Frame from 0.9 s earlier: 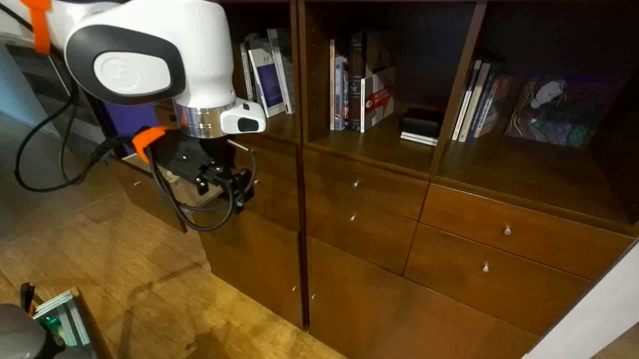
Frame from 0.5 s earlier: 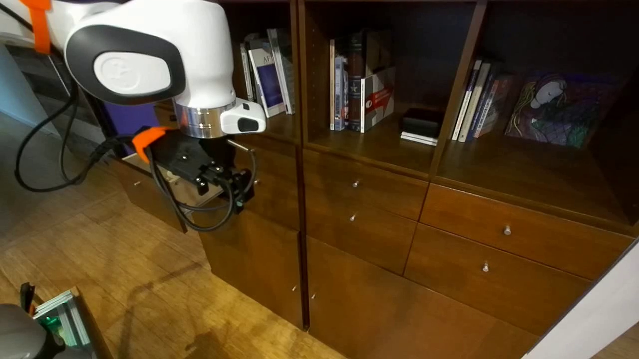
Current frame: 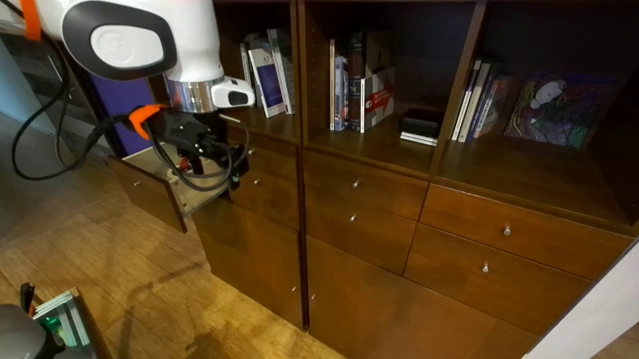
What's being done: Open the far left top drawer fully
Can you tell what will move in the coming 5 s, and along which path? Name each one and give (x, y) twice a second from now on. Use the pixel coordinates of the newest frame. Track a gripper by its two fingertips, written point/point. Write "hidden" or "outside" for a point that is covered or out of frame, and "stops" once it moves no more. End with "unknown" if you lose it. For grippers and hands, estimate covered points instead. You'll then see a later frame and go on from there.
gripper: (235, 188)/(202, 176) (174, 129)/(140, 127) (138, 114)/(104, 115) (141, 115)/(108, 116) (114, 126)/(90, 122) (134, 132)/(119, 125) (136, 132)/(121, 125) (150, 131)/(136, 124) (163, 131)/(151, 126) (177, 129)/(165, 124) (182, 131)/(175, 127)

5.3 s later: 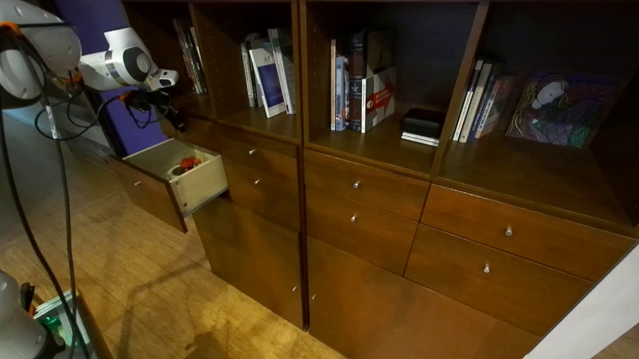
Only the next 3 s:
wooden drawer with metal knob: (188, 130) (188, 130) (188, 130) (180, 134) (166, 141) (160, 144) (160, 145)
gripper: (184, 130)/(179, 128) (186, 131)/(181, 128) (184, 130)/(182, 130) (168, 136)/(166, 135) (137, 148)/(135, 147) (123, 154)/(121, 153) (116, 146)/(108, 142)

